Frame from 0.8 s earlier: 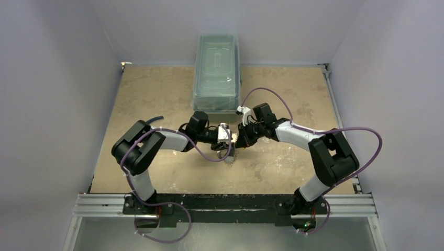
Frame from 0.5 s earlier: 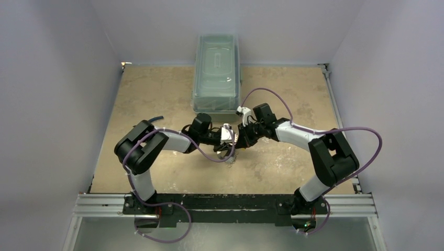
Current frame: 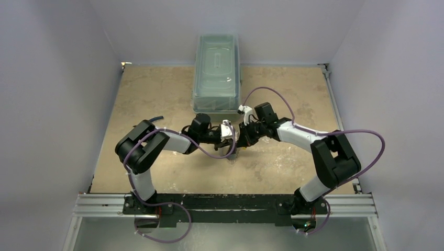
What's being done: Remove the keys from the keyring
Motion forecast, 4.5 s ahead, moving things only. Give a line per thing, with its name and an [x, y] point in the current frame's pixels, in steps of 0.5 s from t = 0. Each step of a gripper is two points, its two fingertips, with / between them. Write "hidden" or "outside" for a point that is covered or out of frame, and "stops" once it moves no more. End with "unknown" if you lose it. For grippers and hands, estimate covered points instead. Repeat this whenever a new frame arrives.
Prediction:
metal keyring plate with rings: [231, 144] [230, 138] [227, 139] [223, 140] [231, 146] [236, 147] stops
key with yellow tag: [242, 146] [243, 145] [247, 143] [251, 141] [252, 141] [256, 146] [261, 150] stops
robot's left gripper: [235, 143]/[235, 143] [235, 137]/[235, 137] [235, 136]/[235, 136] [223, 133]/[223, 133] [226, 150]/[226, 150] [219, 135]/[221, 150] [196, 118]/[206, 135] [166, 117]/[183, 124] [156, 113]/[173, 113] [138, 95]/[156, 92]
robot's right gripper: [238, 145]/[238, 145] [239, 145]/[239, 145] [239, 146]/[239, 146] [245, 139]/[245, 139] [247, 140]/[247, 140] [250, 145]/[250, 145] [256, 150]/[259, 150] [252, 143]/[267, 143] [258, 134]/[274, 134] [295, 87]/[311, 88]

